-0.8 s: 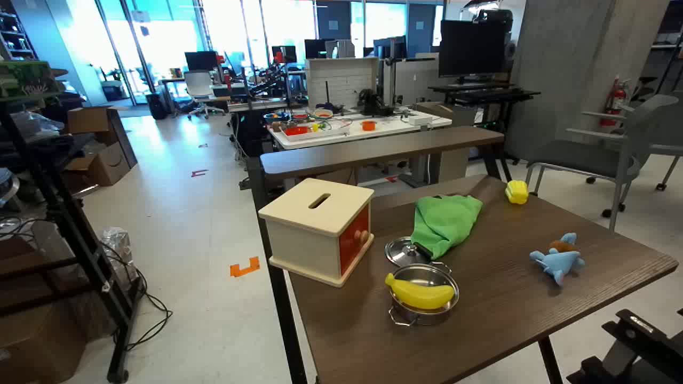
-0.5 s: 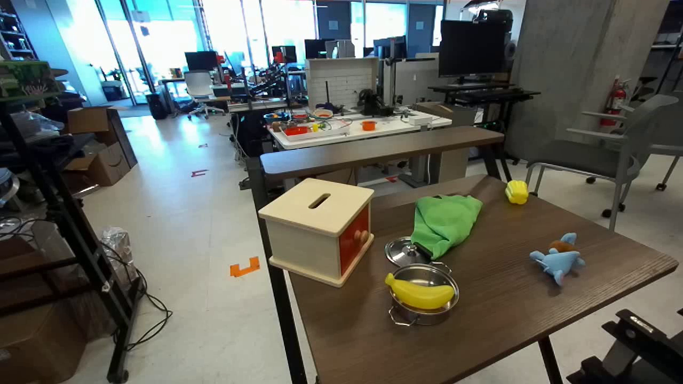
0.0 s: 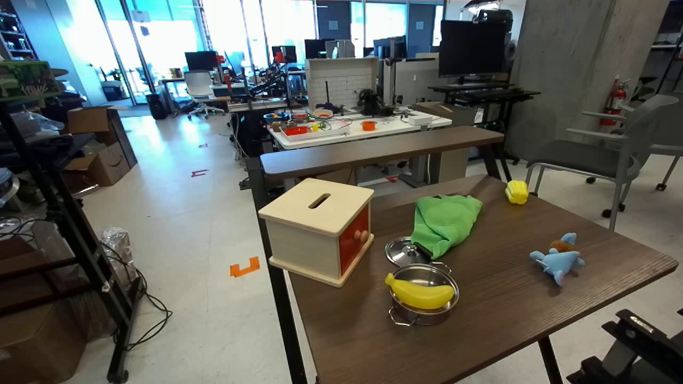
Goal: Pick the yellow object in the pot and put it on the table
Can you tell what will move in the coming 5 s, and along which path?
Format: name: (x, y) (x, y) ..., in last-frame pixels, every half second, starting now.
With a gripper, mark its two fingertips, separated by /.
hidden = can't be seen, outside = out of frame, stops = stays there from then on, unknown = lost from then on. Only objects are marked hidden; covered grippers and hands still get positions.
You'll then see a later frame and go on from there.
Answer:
gripper: outside outside outside outside outside outside outside/(675, 82) (604, 146)/(558, 181) (532, 191)/(490, 223) (473, 229)/(434, 265) (442, 253)/(406, 292)

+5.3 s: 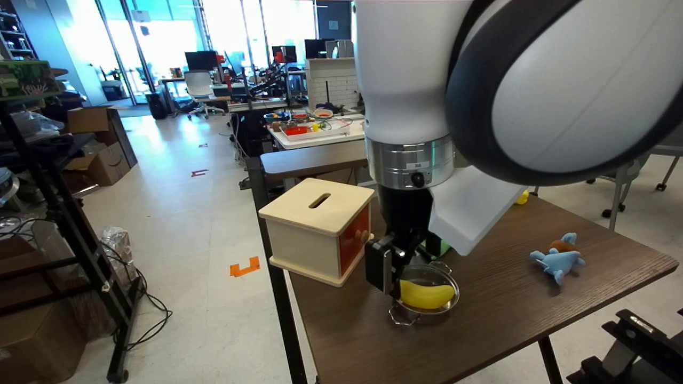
yellow toy banana: (420, 294) (421, 294) (423, 293) (428, 287) (427, 262) (463, 193) (527, 182) (558, 208) (563, 224) stops
gripper: (431, 253)/(395, 292) (416, 252)/(381, 289) (404, 263)/(384, 284) (403, 262)/(397, 269) (403, 237)/(396, 242) (435, 159)/(427, 163) (517, 155)/(509, 158) (550, 185)/(541, 187) (556, 206)/(547, 208) (557, 205)/(548, 207) (570, 203)/(539, 208)

